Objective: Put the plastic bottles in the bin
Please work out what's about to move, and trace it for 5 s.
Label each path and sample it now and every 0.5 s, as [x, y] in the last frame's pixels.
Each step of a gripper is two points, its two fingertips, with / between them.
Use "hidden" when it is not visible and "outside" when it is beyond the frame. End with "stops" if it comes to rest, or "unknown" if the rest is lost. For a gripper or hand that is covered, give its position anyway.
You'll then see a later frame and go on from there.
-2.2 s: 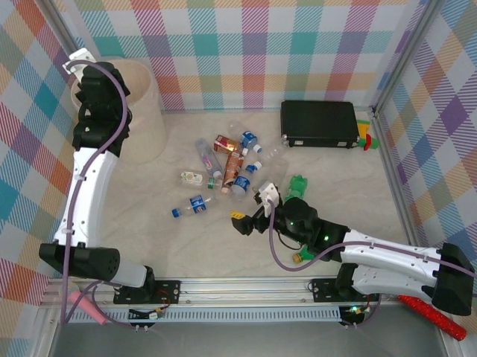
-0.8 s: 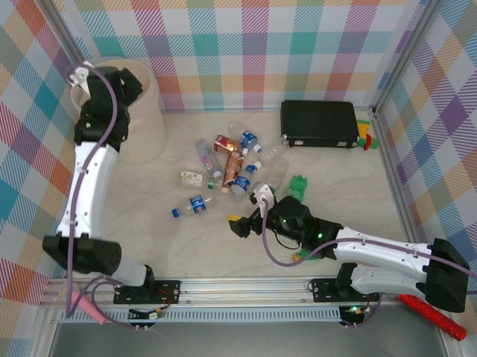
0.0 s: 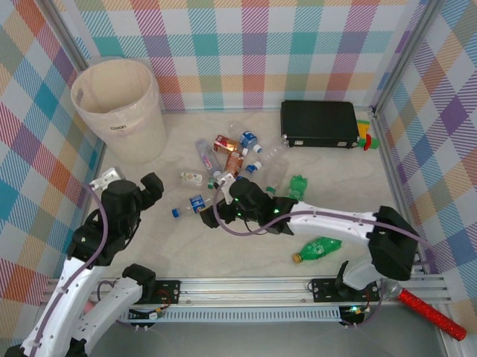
robot's left gripper: [126, 195]/[152, 178] [118, 211]/[144, 194] [118, 213]/[144, 196] [118, 214]/[143, 196] [117, 217]/[143, 199] [118, 218]/[143, 199] [123, 217]/[147, 199] [146, 208]/[163, 193] [167, 193]/[176, 183] [178, 187]/[180, 183] [168, 179]/[171, 176]
robot's right gripper: [203, 211]/[224, 195] [190, 199]/[211, 188] [185, 200]/[204, 189] [187, 219]/[204, 206] [188, 222]/[203, 209] [190, 220]/[204, 208] [193, 220]/[204, 211] [196, 212]/[206, 202] [191, 219]/[201, 207] [193, 219]/[203, 207] [197, 220]/[217, 198]

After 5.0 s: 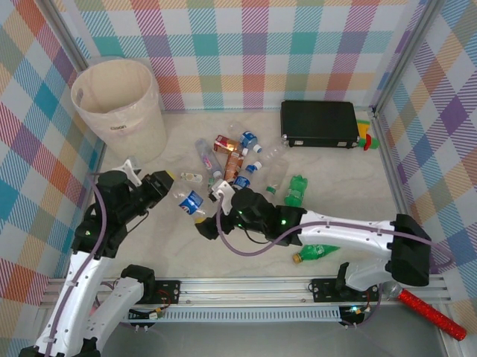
clear bottle with blue label and blue cap: [189, 200] [147, 157] hidden hidden hidden hidden hidden hidden hidden hidden hidden
robot's left gripper: [168, 178]/[171, 175] [121, 134]/[128, 130] [93, 79]/[101, 75] [73, 46]/[80, 42] [74, 63]/[101, 48] [96, 93]/[121, 71] [148, 154]/[173, 137] [141, 200]/[165, 183] [143, 213]/[167, 199] [146, 214]/[171, 200] [147, 214]/[171, 200]
robot's right gripper: [198, 220]/[217, 198] [229, 223]/[249, 201] [239, 228]/[257, 204] [237, 229]/[255, 205] [236, 229]/[254, 206] [235, 227]/[254, 205] [237, 221]/[258, 201] [227, 209]/[248, 191] [210, 200]/[231, 185] [205, 190]/[224, 177] [199, 188]/[217, 175]

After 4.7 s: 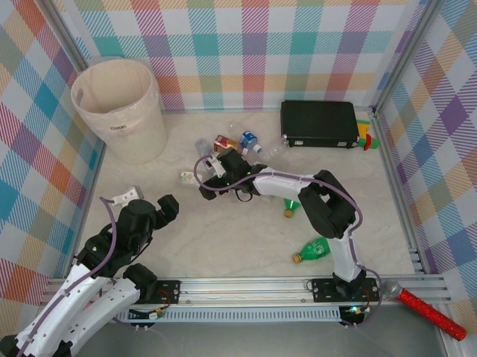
clear bottle with white label and green neck: [198, 180] [198, 180] [199, 180] [199, 181] [197, 181] [191, 181] [194, 181] [207, 183] [215, 185] [215, 186] [192, 168]
robot's left gripper: [146, 214]/[171, 200] [147, 214]/[172, 200] [147, 214]/[172, 200] [147, 214]/[171, 200] [146, 215]/[171, 201] [146, 216]/[170, 201] [154, 211]/[176, 196] [183, 187]/[198, 175] [199, 175]/[211, 168] [207, 174]/[213, 171] [182, 154]/[194, 152]
robot's right gripper: [204, 190]/[222, 177] [198, 189]/[215, 176] [200, 194]/[213, 182] [197, 200]/[208, 190] [200, 199]/[209, 192] [201, 202]/[208, 196] [203, 199]/[210, 193] [218, 205]/[225, 197] [224, 208]/[230, 200] [222, 212]/[229, 202] [226, 221]/[241, 200]

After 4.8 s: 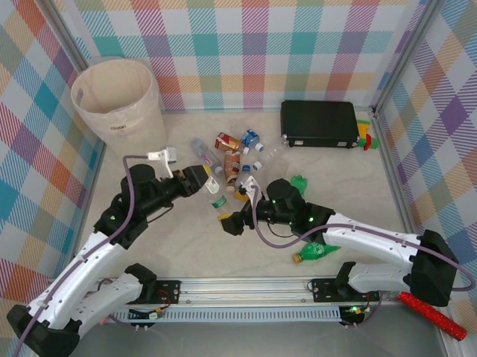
clear bottle with white label and green neck: [212, 186] [163, 141] [134, 114] hidden hidden hidden hidden hidden hidden hidden hidden
robot's left gripper: [198, 170]/[207, 168] [147, 131]/[163, 127] [93, 87]/[109, 77] [70, 53]/[84, 41] [81, 68]/[107, 50] [109, 101]/[136, 81] [159, 161]/[189, 152] [170, 198]/[197, 192] [163, 208]/[189, 200] [160, 211]/[186, 203] [161, 211]/[186, 204]
robot's right gripper: [219, 217]/[234, 197] [235, 223]/[250, 201] [238, 221]/[252, 200] [237, 223]/[251, 202] [236, 224]/[250, 203] [236, 221]/[253, 202] [239, 206]/[260, 193] [236, 195]/[258, 191] stops

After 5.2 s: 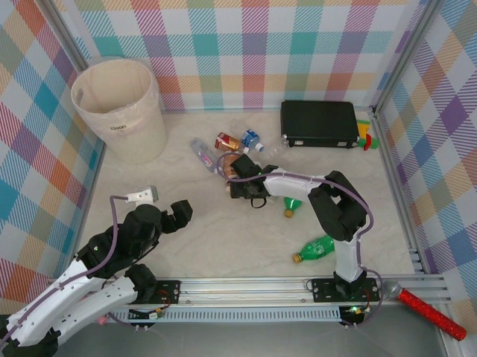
clear bottle with blue label and blue cap: [245, 184] [241, 176] [218, 191] [215, 196] [213, 201] [209, 201] [187, 185] [145, 138] [122, 97] hidden hidden
robot's left gripper: [161, 211]/[186, 204] [163, 211]/[188, 203] [180, 201]/[201, 192] [193, 182]/[205, 173] [201, 179]/[206, 175] [198, 181]/[203, 178] [173, 163]/[179, 161] [121, 112]/[131, 108] [92, 77]/[100, 71] [70, 48]/[77, 41] [69, 65]/[94, 49]
robot's right gripper: [237, 191]/[252, 191] [235, 191]/[250, 188] [218, 209]/[231, 199] [214, 214]/[225, 202] [212, 218]/[223, 206] [208, 223]/[226, 201] [216, 217]/[235, 194] [229, 217]/[247, 196] [226, 221]/[242, 200] stops

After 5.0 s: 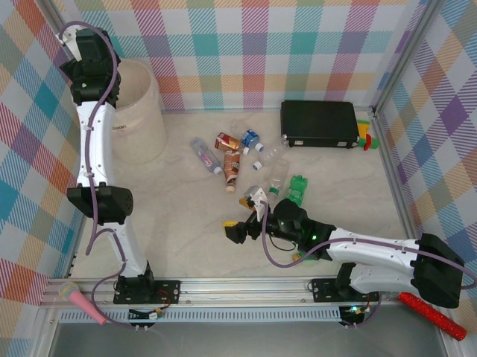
green bottle with yellow cap: [294, 196] [294, 196] [294, 196] [294, 196] [294, 196] [294, 196] [294, 196] [294, 196] [292, 191] [265, 185] [238, 184]
robot's left gripper: [69, 65]/[95, 49] [96, 94]/[123, 74] [148, 160]/[176, 147] [170, 199]/[198, 192] [166, 203]/[194, 195] [164, 204]/[191, 196] [166, 205]/[194, 198] [166, 206]/[194, 198] [167, 206]/[195, 198] [178, 201]/[204, 194] [191, 187]/[210, 178]
robot's right gripper: [223, 223]/[239, 203] [226, 217]/[244, 199] [238, 203]/[261, 192] [264, 194]/[290, 193] [285, 201]/[307, 204] [287, 202]/[305, 205] [285, 204]/[299, 207] [286, 208]/[299, 211] [289, 209]/[296, 211] [270, 200]/[277, 198] [235, 209]/[241, 203]

